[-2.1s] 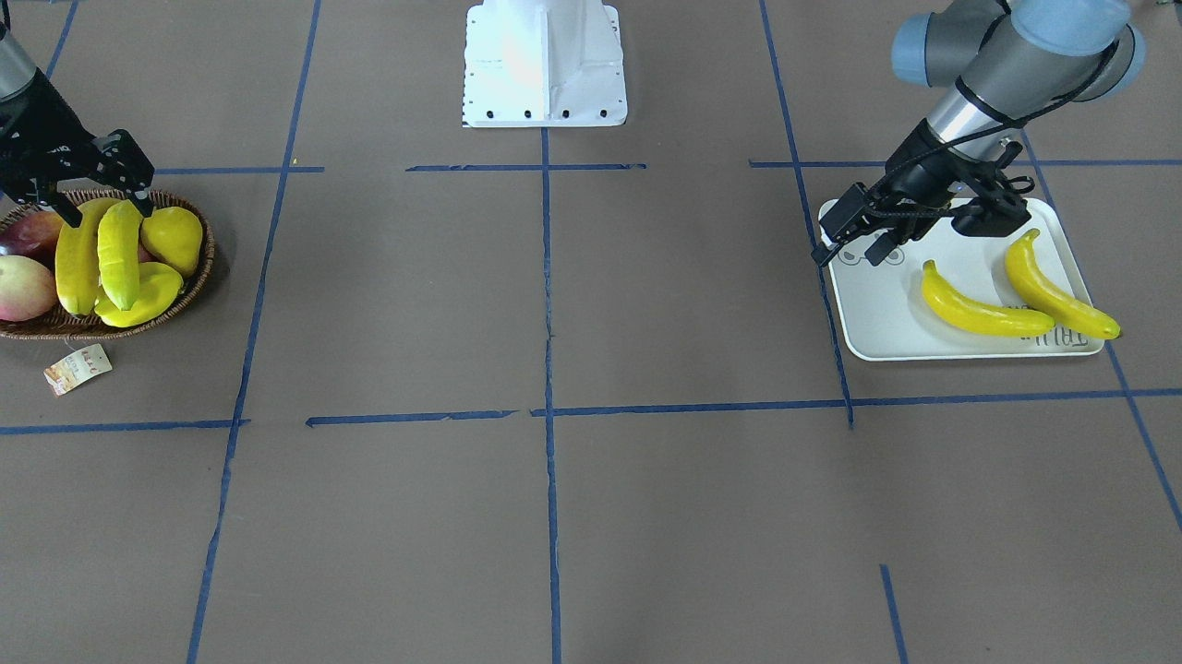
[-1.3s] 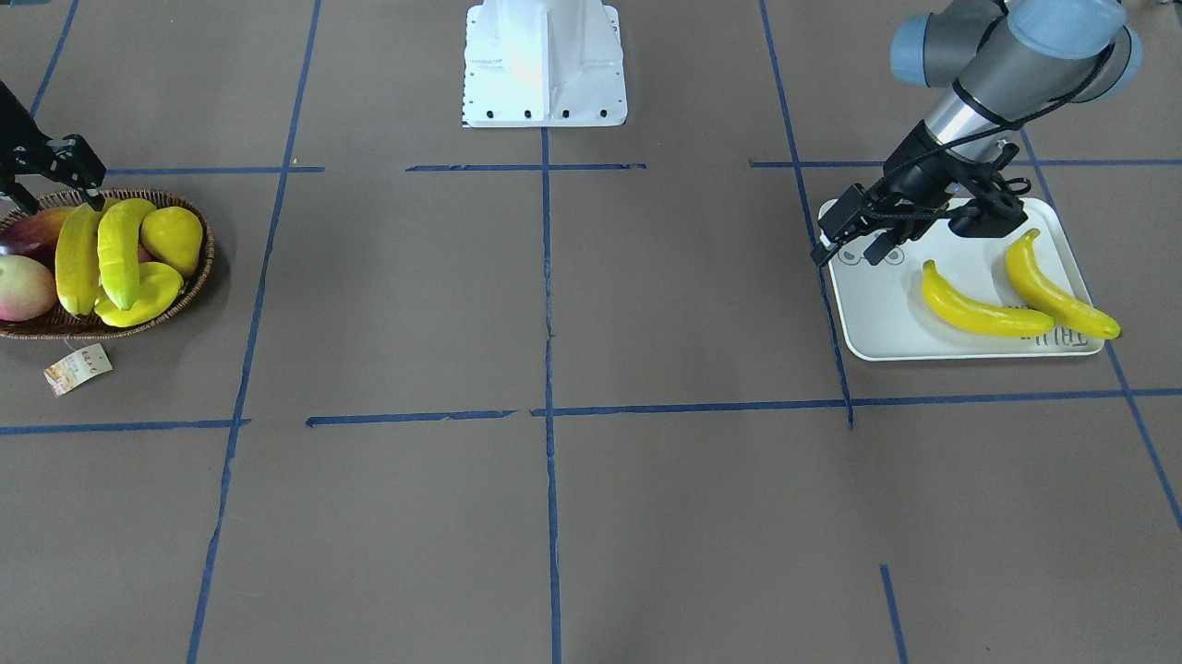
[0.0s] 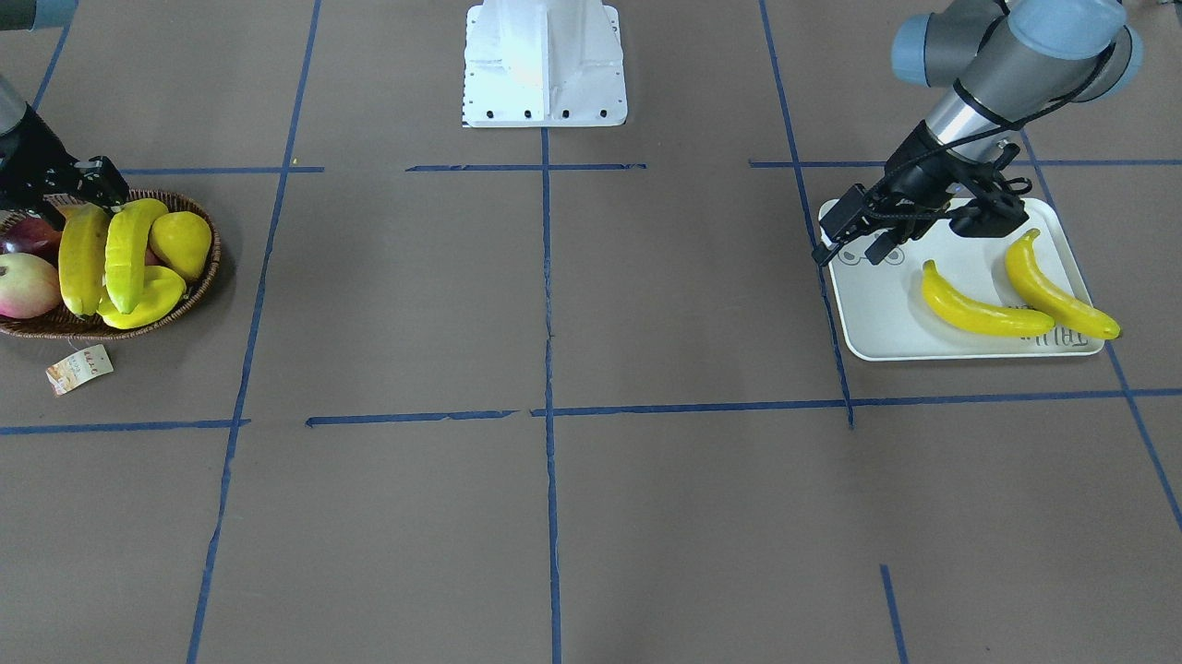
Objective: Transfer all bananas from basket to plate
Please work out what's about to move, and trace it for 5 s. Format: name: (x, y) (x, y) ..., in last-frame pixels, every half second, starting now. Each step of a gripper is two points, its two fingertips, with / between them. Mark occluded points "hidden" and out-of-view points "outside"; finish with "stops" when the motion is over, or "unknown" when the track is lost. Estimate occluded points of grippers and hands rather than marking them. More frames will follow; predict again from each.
darker yellow banana: (81, 258) (65, 252) (48, 247) (95, 253) (161, 263) (227, 274) (321, 264) (426, 245) (474, 234) (522, 224) (541, 219)
robot's left gripper: (866, 262)/(818, 264) (866, 263)/(817, 264) (866, 264)/(817, 265) (859, 261)/(810, 261) (835, 260)/(784, 257) (774, 253)/(722, 245) (708, 238)/(654, 225) (651, 221)/(595, 204) (608, 217)/(550, 199) (576, 223)/(516, 205) (571, 230)/(510, 214)
robot's right gripper: (126, 226)/(70, 230) (117, 232)/(86, 234) (105, 220)/(74, 222) (50, 195)/(20, 197) (76, 208)/(47, 216) (221, 240)/(194, 250) (388, 227)/(362, 238) (491, 204)/(465, 218) (532, 192)/(507, 208) (547, 184)/(521, 200) (559, 173)/(533, 190)

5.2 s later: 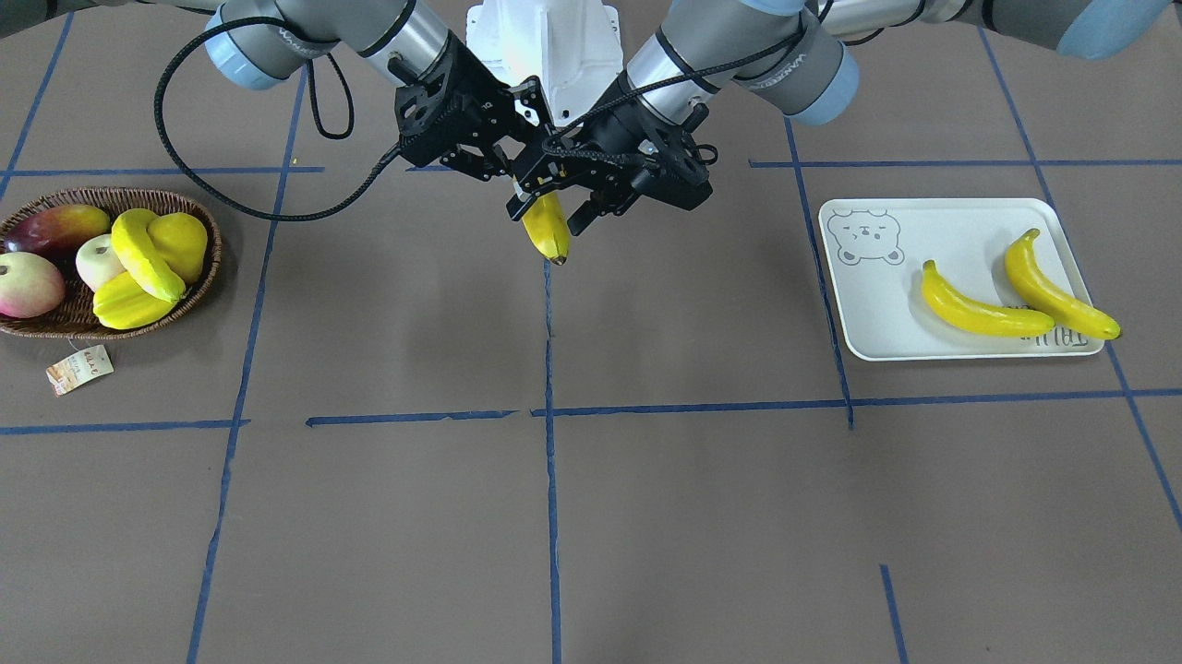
darker yellow banana: (545, 218) (546, 218) (546, 218) (558, 223) (581, 233) (603, 243) (692, 238) (782, 233) (839, 248) (883, 264) (905, 282)
robot's left gripper: (567, 231)/(511, 216) (557, 232)/(514, 221) (550, 233)/(519, 225) (545, 231)/(523, 225) (552, 234)/(530, 230) (634, 281)/(615, 284) (734, 278)/(717, 290) (808, 263)/(792, 279) (883, 272)/(871, 289) (907, 297)/(895, 312) (954, 328)/(943, 344)
robot's right gripper: (561, 171)/(536, 188) (564, 171)/(538, 188) (564, 174)/(538, 191) (569, 170)/(529, 196) (568, 145)/(508, 186) (518, 161)/(456, 197) (415, 201)/(345, 225) (311, 207)/(230, 223) (249, 201)/(161, 216) stops

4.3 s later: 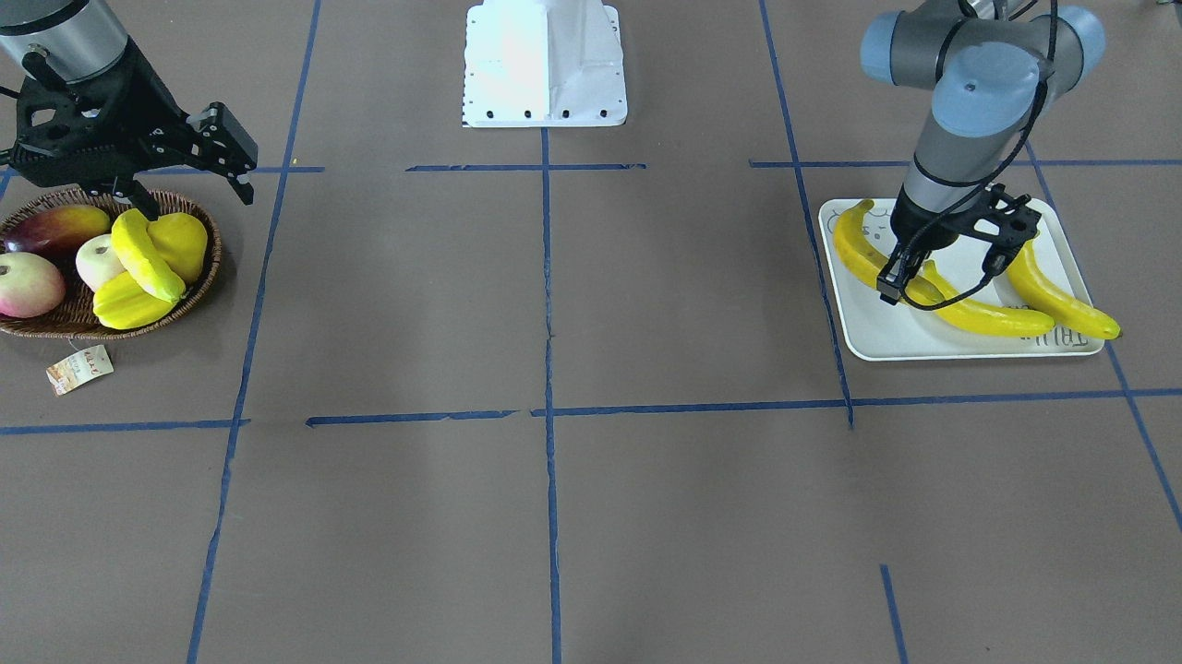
darker yellow banana: (875, 258) (898, 276) (920, 293) (942, 310) stops
robot's left gripper: (899, 284)/(888, 300) (936, 318)/(925, 334) (965, 339)/(954, 354) (971, 318)/(944, 350) (973, 271)/(935, 303) (940, 219)/(891, 239) (925, 215)/(875, 234) stops
robot's right gripper: (244, 200)/(157, 214) (244, 198)/(156, 213) (246, 197)/(158, 212) (247, 198)/(159, 213) (231, 200)/(143, 213) (173, 184)/(87, 200) (136, 182)/(59, 204) (135, 195)/(70, 225) (147, 214)/(89, 247) (150, 223)/(97, 253) (154, 224)/(103, 253)

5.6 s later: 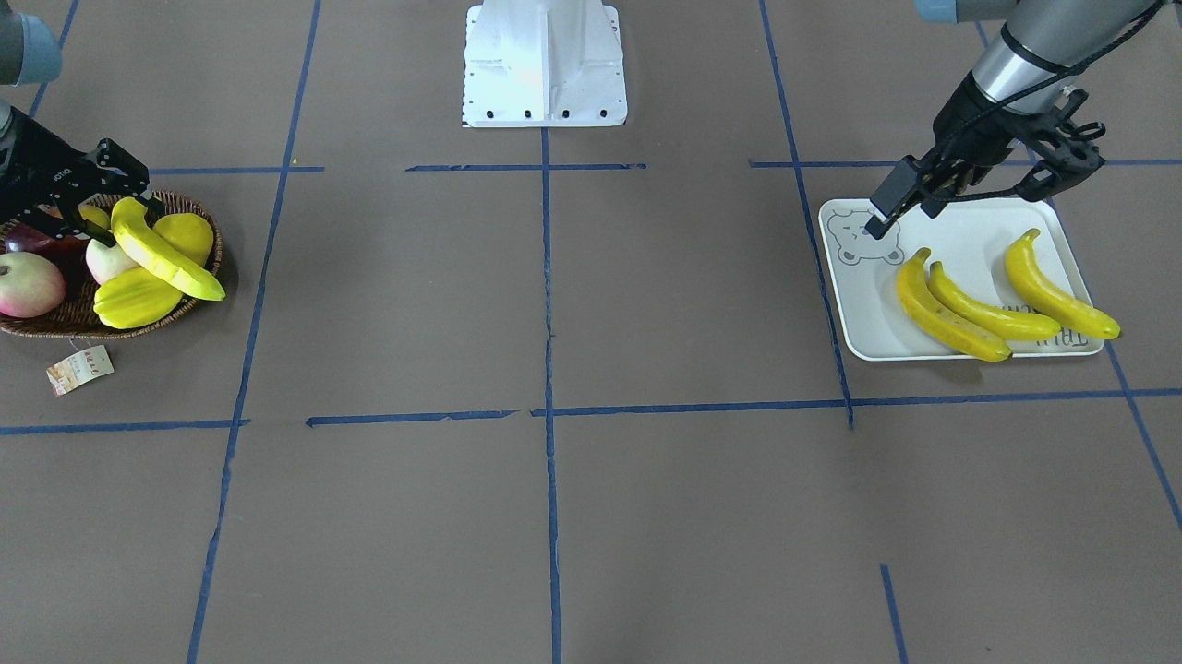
bright yellow banana: (161, 253) (167, 254) (150, 254) (129, 253) (164, 276) (256, 289) (372, 281) (487, 273) (531, 263) (549, 252) (563, 243)
robot's left gripper: (924, 216)/(874, 235) (925, 218)/(874, 237) (924, 218)/(873, 237) (921, 217)/(870, 236) (876, 216)/(821, 229) (807, 211)/(749, 217) (748, 211)/(694, 223) (709, 230)/(665, 253) (670, 259)/(629, 288) (637, 264)/(594, 293) (608, 260)/(564, 288)
robot's right gripper: (164, 215)/(119, 243) (162, 219)/(135, 237) (158, 210)/(136, 226) (118, 205)/(96, 222) (141, 234)/(118, 252) (259, 265)/(234, 282) (400, 265)/(373, 280) (497, 236)/(469, 249) (542, 217)/(513, 230) (559, 208)/(531, 222) (563, 206)/(535, 220)

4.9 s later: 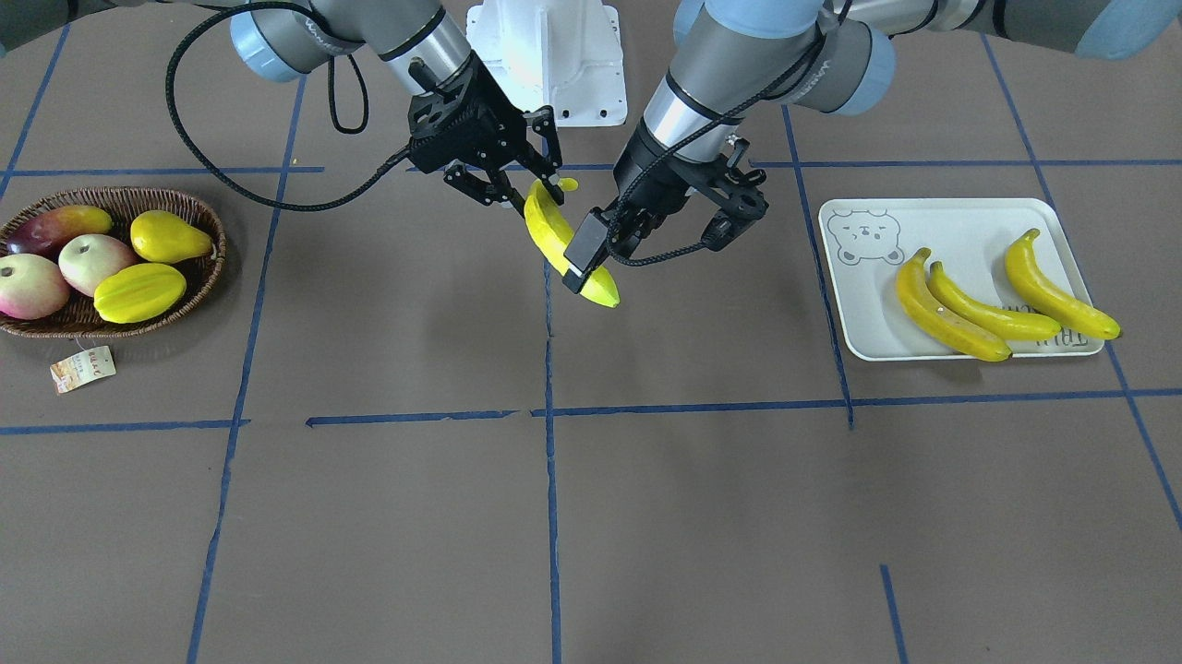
bright yellow banana: (563, 243) (563, 243) (563, 243) (563, 243) (563, 243) (588, 246) (686, 256) (784, 267) (841, 276) (881, 285) (885, 295)
robot's left gripper: (614, 260)/(569, 288) (596, 264)/(555, 289) (589, 268)/(555, 288) (580, 275)/(562, 286) (579, 275)/(562, 285) (590, 281)/(573, 291) (688, 319)/(672, 330) (802, 317)/(786, 328) (887, 288)/(870, 300) (905, 314)/(891, 327) (931, 313)/(903, 340)
robot's right gripper: (563, 206)/(535, 220) (563, 206)/(535, 221) (564, 205)/(536, 220) (564, 205)/(537, 219) (572, 194)/(527, 218) (575, 183)/(510, 219) (538, 186)/(468, 215) (465, 220)/(390, 239) (402, 238)/(324, 255) stops

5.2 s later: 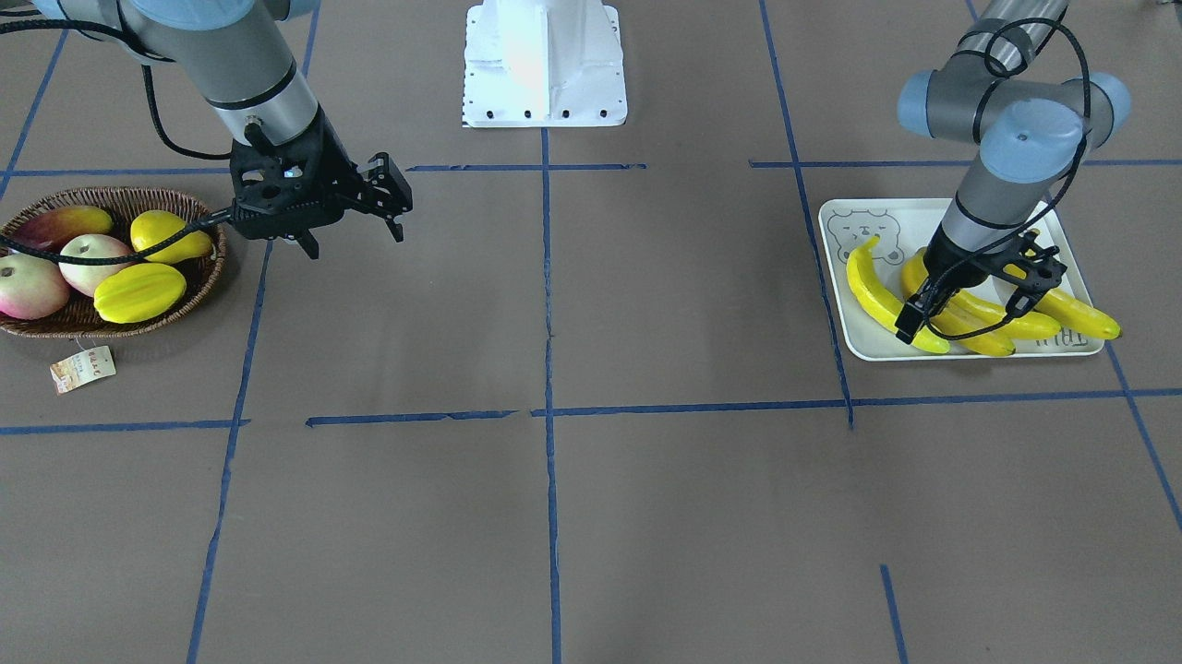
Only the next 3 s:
robot's left gripper: (945, 308)/(912, 339) (1015, 292)/(972, 317) (1135, 267)/(1066, 271) outside/(1172, 238) outside outside outside
robot's right gripper: (396, 239)/(318, 255) (351, 251)/(271, 269) (195, 259)/(109, 283) outside outside outside outside

